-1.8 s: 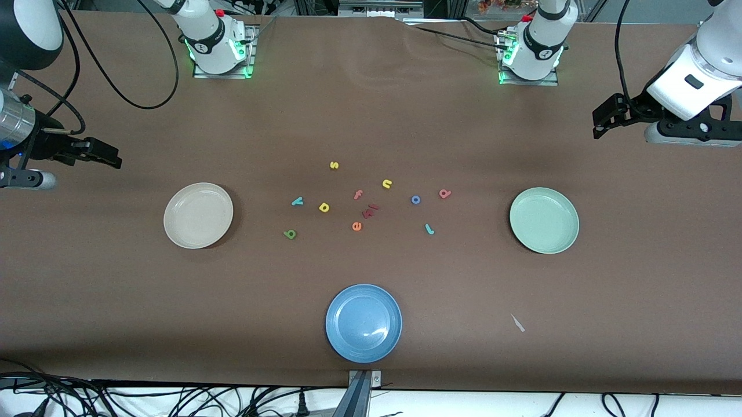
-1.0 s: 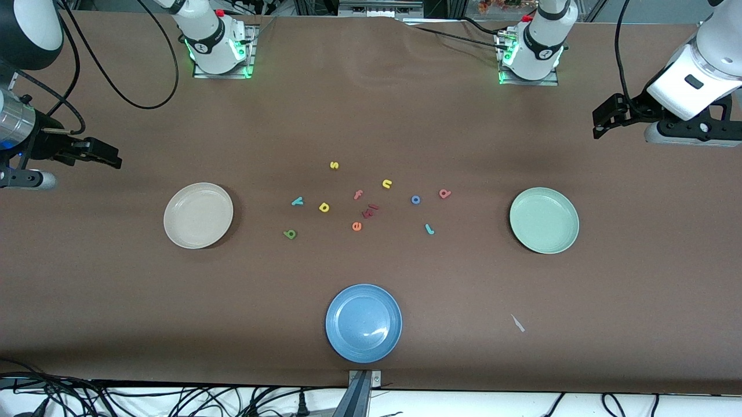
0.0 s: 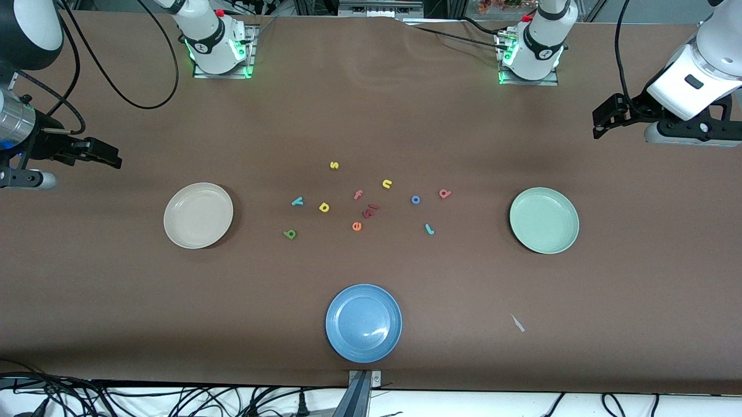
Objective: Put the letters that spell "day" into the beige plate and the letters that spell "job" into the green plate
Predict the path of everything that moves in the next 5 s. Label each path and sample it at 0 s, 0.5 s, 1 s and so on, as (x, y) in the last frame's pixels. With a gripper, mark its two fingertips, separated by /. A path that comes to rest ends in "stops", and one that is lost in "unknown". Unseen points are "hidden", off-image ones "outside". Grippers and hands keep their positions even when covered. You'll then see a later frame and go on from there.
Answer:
robot's left gripper: (596, 134)/(643, 137) (596, 134)/(643, 137) (596, 134)/(643, 137) (595, 135)/(642, 138) (545, 144)/(588, 152) (482, 175)/(519, 188) (433, 183)/(463, 198) (428, 181)/(450, 193) (432, 184)/(451, 195) (438, 188)/(447, 194) (446, 191)/(454, 196)
robot's right gripper: (77, 162)/(119, 165) (77, 162)/(119, 165) (77, 162)/(119, 165) (77, 162)/(119, 165) (78, 162)/(120, 165) (95, 164)/(135, 165) (147, 177)/(186, 176) (194, 202)/(230, 198) (225, 218)/(258, 213) (252, 229)/(284, 220) (261, 241)/(289, 224)

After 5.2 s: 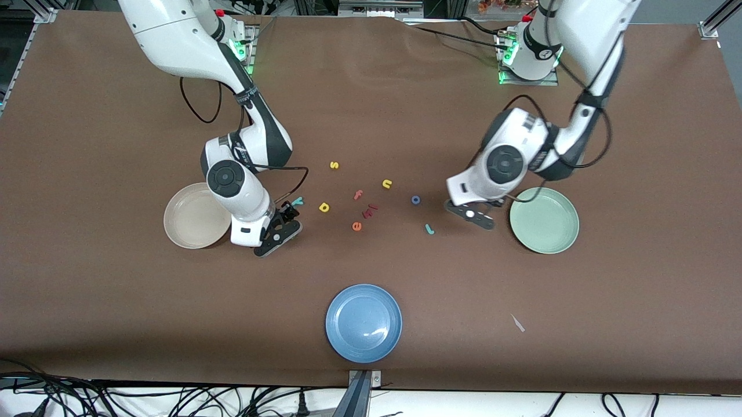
robot's left gripper: (468, 194)/(477, 198) (527, 207)/(536, 211) (523, 205)/(531, 210) (513, 204)/(539, 219) (470, 206)/(501, 218) (421, 201)/(453, 202) (402, 197)/(424, 195) (404, 197)/(422, 196) (405, 197)/(421, 195) (410, 199)/(418, 198) (454, 202)/(463, 202)
robot's right gripper: (264, 243)/(290, 224) (271, 242)/(294, 221) (274, 239)/(294, 222) (277, 238)/(293, 224) (281, 237)/(295, 224) (284, 235)/(292, 228) (287, 233)/(289, 231) (287, 233)/(288, 232) (283, 236)/(294, 226) (277, 238)/(302, 221) (278, 231)/(307, 224)

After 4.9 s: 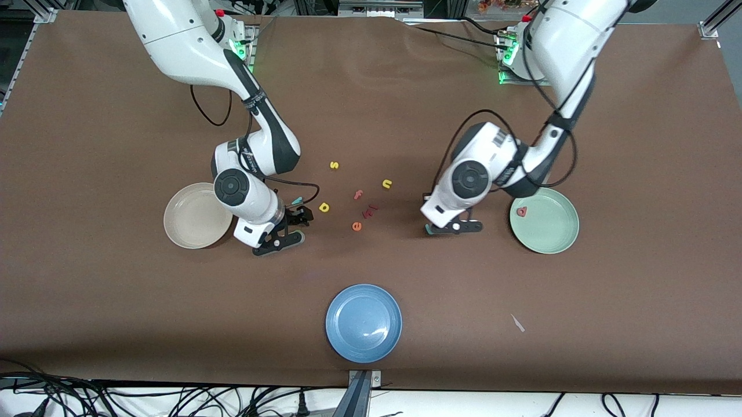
robot's left gripper: (439, 201)/(448, 200) (512, 204)/(521, 206) (541, 198)/(550, 200) (541, 201)/(549, 204) (534, 201)/(556, 209) (523, 205)/(553, 219) (491, 213)/(523, 222) (458, 218)/(492, 222) (462, 226)/(496, 228) (464, 231)/(498, 229) (439, 245)/(471, 238)
robot's right gripper: (277, 233)/(306, 224) (282, 227)/(311, 226) (281, 226)/(309, 227) (282, 228)/(310, 229) (284, 228)/(307, 229) (285, 231)/(305, 232) (288, 232)/(301, 232) (290, 232)/(300, 232) (291, 232)/(299, 232) (288, 232)/(296, 232) (253, 226)/(262, 225)

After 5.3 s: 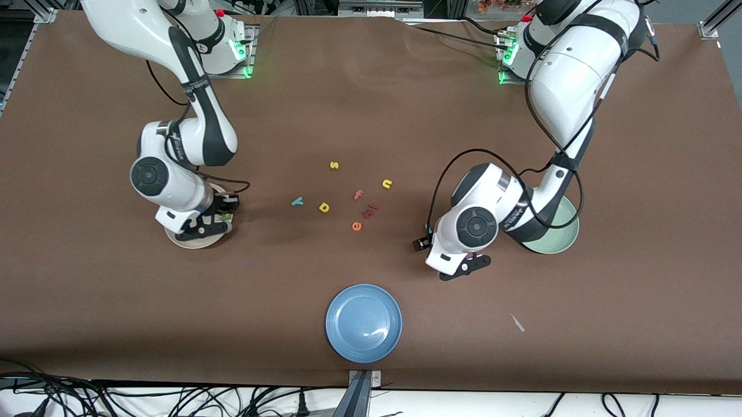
robot's left gripper: (423, 242)/(453, 232) (422, 231)/(436, 223) (413, 223)/(427, 217) (417, 225)/(429, 220) (424, 226)/(427, 224) (431, 227)/(434, 225) (486, 220)/(489, 219) (536, 212)/(540, 212) (537, 214)/(541, 214) (531, 216)/(545, 218) (535, 219)/(569, 222)
robot's right gripper: (222, 213)/(231, 212) (199, 207)/(212, 204) (213, 207)/(243, 202) (261, 201)/(291, 200) (277, 205)/(306, 203) (281, 203)/(310, 200) (284, 202)/(307, 200) (287, 202)/(303, 201) (289, 202)/(301, 201) (289, 202)/(300, 202) (262, 211)/(274, 210)

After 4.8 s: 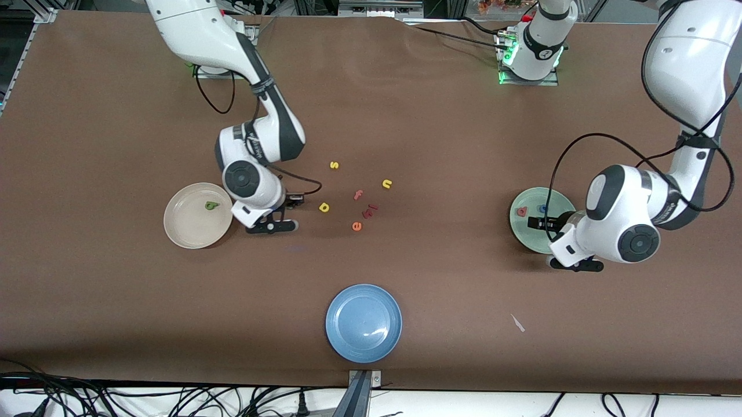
robot's left gripper: (532, 220)/(560, 222) (551, 213)/(589, 218) (594, 190)/(643, 193) (606, 163)/(653, 167) (605, 157)/(650, 161) stops
robot's right gripper: (279, 206)/(291, 205) (236, 215)/(248, 213) (210, 215)/(221, 213) (209, 218)/(239, 213) (259, 212)/(289, 214) (297, 206)/(325, 213) (311, 202)/(338, 211) (318, 204)/(338, 211) (323, 208)/(331, 211) (317, 210)/(326, 212) (267, 214)/(277, 214)

